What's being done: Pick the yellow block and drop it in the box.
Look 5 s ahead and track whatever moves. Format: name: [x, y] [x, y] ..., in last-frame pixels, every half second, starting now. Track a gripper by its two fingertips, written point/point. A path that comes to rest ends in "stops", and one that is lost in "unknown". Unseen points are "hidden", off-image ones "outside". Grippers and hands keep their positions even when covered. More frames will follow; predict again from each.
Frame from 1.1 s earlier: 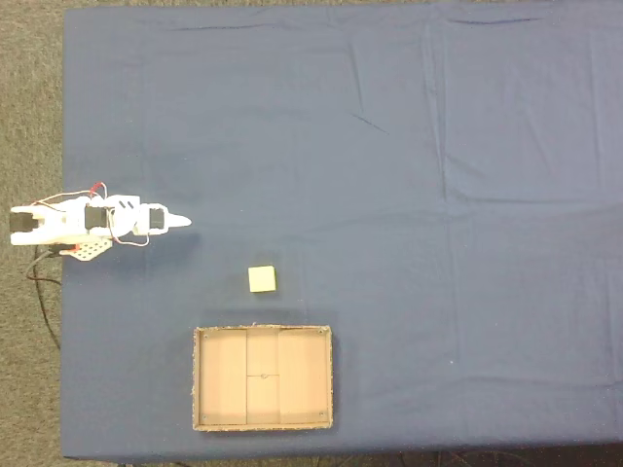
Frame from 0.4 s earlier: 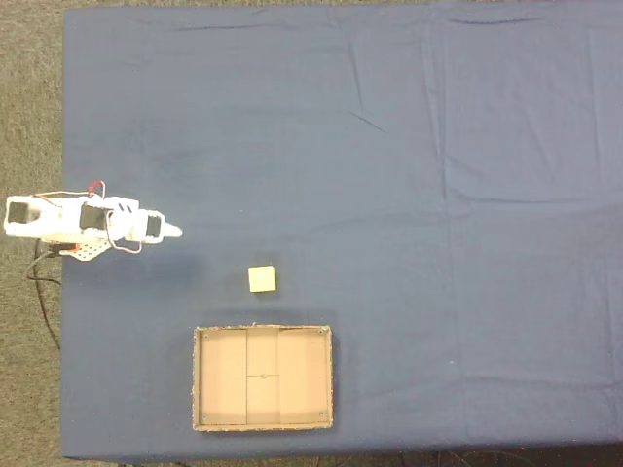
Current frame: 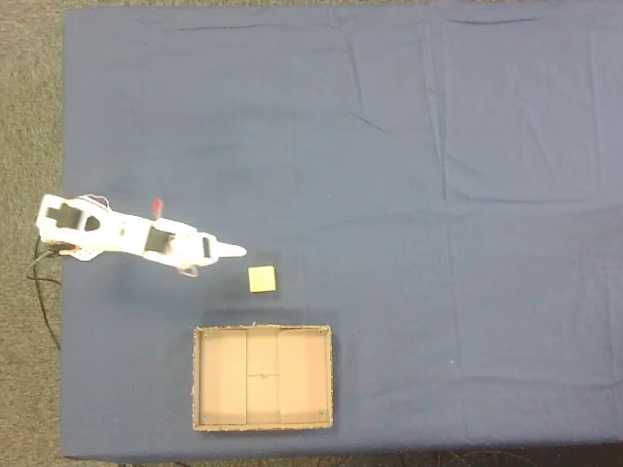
yellow block: [262, 279] [262, 279] [259, 306] [255, 339] [251, 372] [255, 378] [261, 378] stops
gripper: [215, 261]/[242, 254] [245, 287]/[274, 280] [252, 281]/[277, 278] [251, 290]/[268, 289] [237, 382]/[252, 387] [242, 359]/[264, 364] [183, 210]/[183, 210] [190, 215]/[190, 215] [191, 221]/[191, 221] stops

